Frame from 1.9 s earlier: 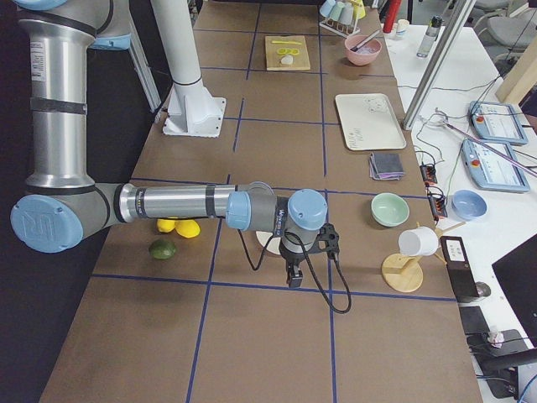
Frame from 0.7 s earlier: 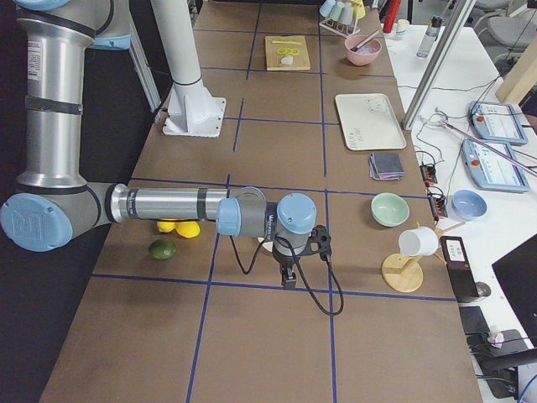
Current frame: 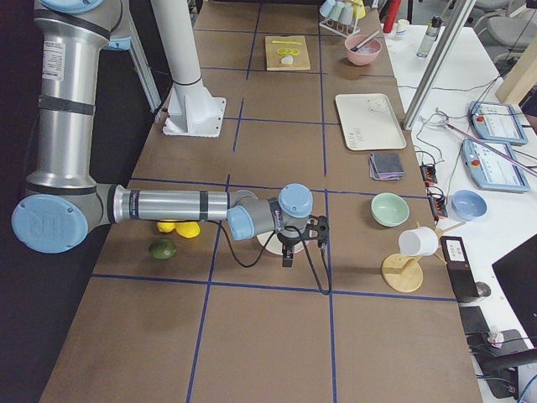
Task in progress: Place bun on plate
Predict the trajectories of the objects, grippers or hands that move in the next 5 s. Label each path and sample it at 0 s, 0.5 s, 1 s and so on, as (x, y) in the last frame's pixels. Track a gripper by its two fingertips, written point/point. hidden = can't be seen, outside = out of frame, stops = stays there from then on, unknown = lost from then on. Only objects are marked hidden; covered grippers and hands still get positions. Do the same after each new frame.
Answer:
round cream plate: (283, 232) (283, 232) (283, 232) (284, 225) (287, 197) (291, 169) (292, 146) (291, 130) (290, 114) stops
robot's left gripper: outside outside outside outside outside outside outside outside outside (298, 1)/(295, 7) (295, 25)/(293, 30)
robot's right gripper: (287, 236)/(286, 262) (288, 236)/(285, 260) (285, 239)/(282, 262) (282, 246)/(280, 261) (280, 248)/(280, 251) (288, 206)/(288, 208) (290, 147)/(290, 148) (287, 126)/(287, 127) (284, 125)/(284, 125) (294, 117)/(289, 128) (311, 126)/(303, 146)

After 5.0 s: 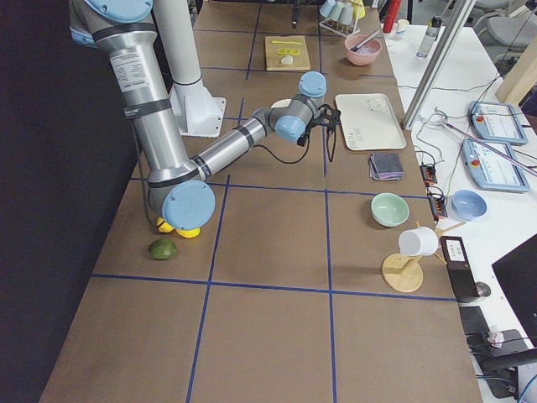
small white bun: (287, 60) (287, 60) (287, 60) (287, 60) (287, 60) (288, 64) (289, 80) (291, 96) (293, 110) (294, 114) (294, 114)
robot's left gripper: (295, 23)/(293, 29) (290, 45)/(288, 52) (288, 54)/(285, 61) (286, 58)/(283, 65) (285, 60)/(283, 65) (285, 61)/(284, 64) (284, 66)/(284, 68) (280, 93)/(281, 96) (292, 112)/(293, 116) stops
robot's right gripper: (311, 125)/(303, 144) (307, 171)/(303, 195) (301, 203)/(302, 228) stops

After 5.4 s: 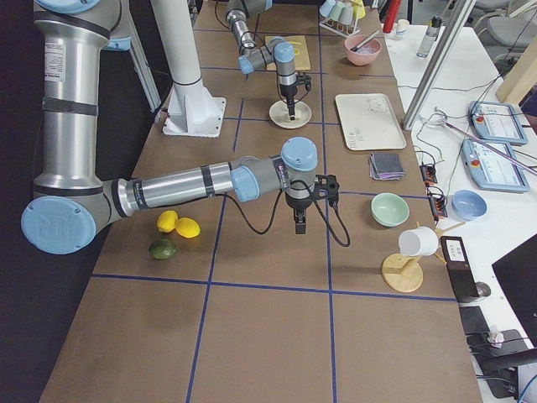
robot's left gripper: (291, 113)/(291, 121) (289, 105)/(291, 115) (291, 81)/(290, 91) (298, 49)/(294, 58) (305, 12)/(299, 19) outside/(299, 2) outside/(293, 1) outside/(292, 0) outside outside outside
robot's right gripper: (299, 205)/(300, 231) (299, 205)/(300, 230) (300, 206)/(302, 231) (299, 214)/(300, 241) (294, 235)/(298, 264) (288, 260)/(294, 290) (286, 264)/(291, 295) (286, 265)/(291, 296) (285, 265)/(289, 296) (284, 268)/(288, 299) (284, 270)/(288, 301)

